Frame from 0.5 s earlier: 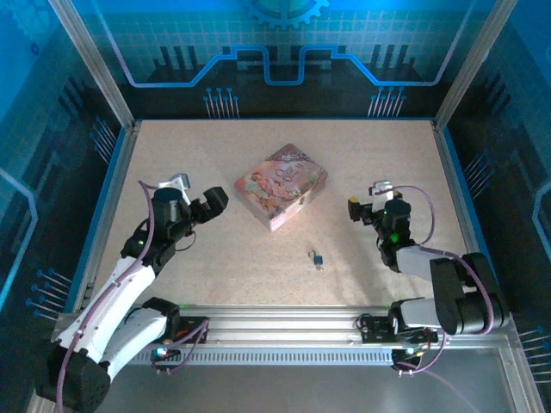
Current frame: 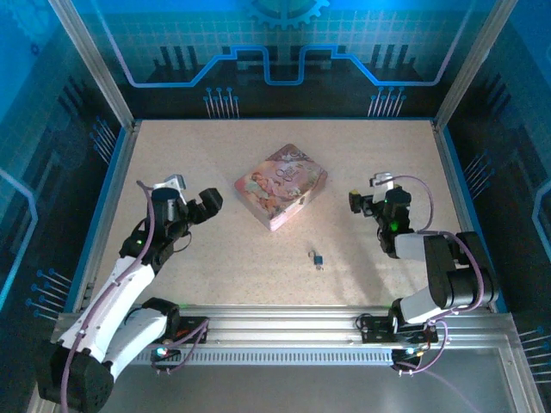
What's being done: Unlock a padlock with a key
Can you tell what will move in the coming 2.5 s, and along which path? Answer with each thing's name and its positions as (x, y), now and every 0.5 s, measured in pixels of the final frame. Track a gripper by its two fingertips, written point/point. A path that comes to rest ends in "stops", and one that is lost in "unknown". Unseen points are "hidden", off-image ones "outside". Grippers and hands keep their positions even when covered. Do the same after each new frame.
robot's left gripper: (185, 205)/(212, 193) (162, 206)/(191, 196) (163, 207)/(192, 200) (173, 193)/(202, 191) stops

